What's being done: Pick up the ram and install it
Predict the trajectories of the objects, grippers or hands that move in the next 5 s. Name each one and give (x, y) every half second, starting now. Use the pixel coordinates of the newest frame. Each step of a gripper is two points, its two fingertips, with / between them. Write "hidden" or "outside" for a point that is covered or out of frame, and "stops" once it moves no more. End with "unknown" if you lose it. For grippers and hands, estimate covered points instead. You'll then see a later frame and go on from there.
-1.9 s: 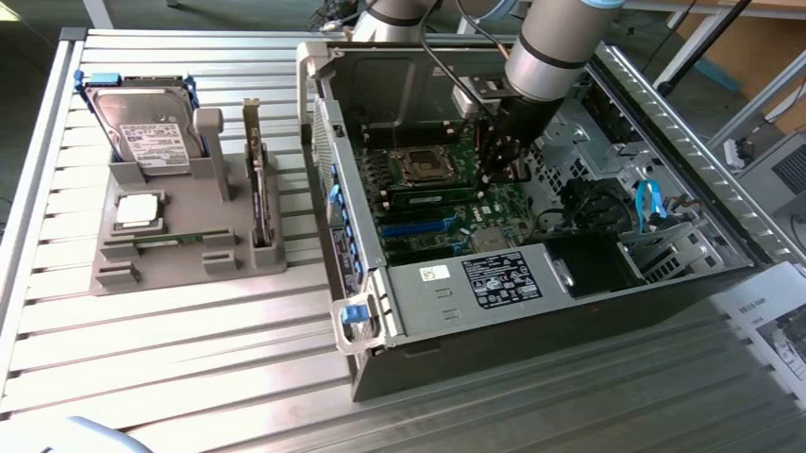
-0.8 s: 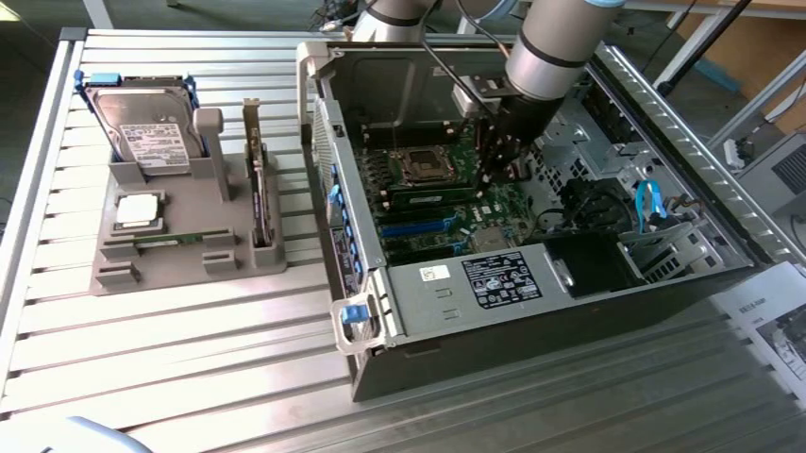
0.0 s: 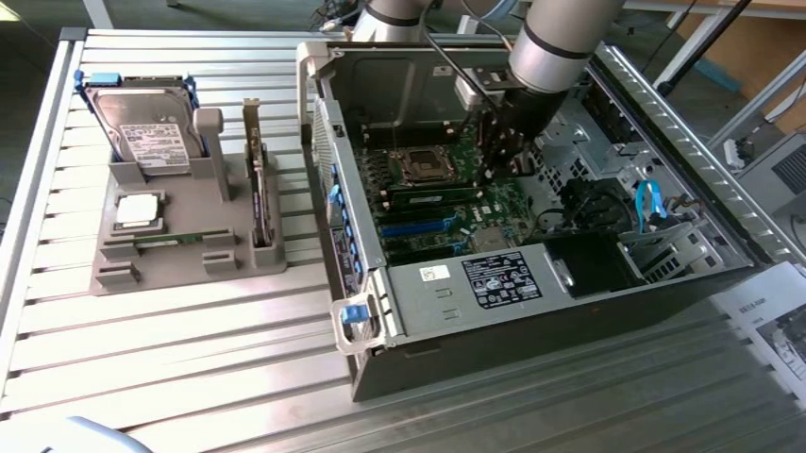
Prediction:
black robot gripper: (480, 181)/(485, 180) (480, 180)/(485, 179) (480, 179)/(485, 178) (476, 179)/(481, 178) (470, 180)/(475, 178) (463, 180)/(468, 179) (456, 181)/(461, 180) (449, 182)/(454, 181) (443, 183)/(448, 181) (439, 183)/(444, 182) (434, 183)/(439, 182)

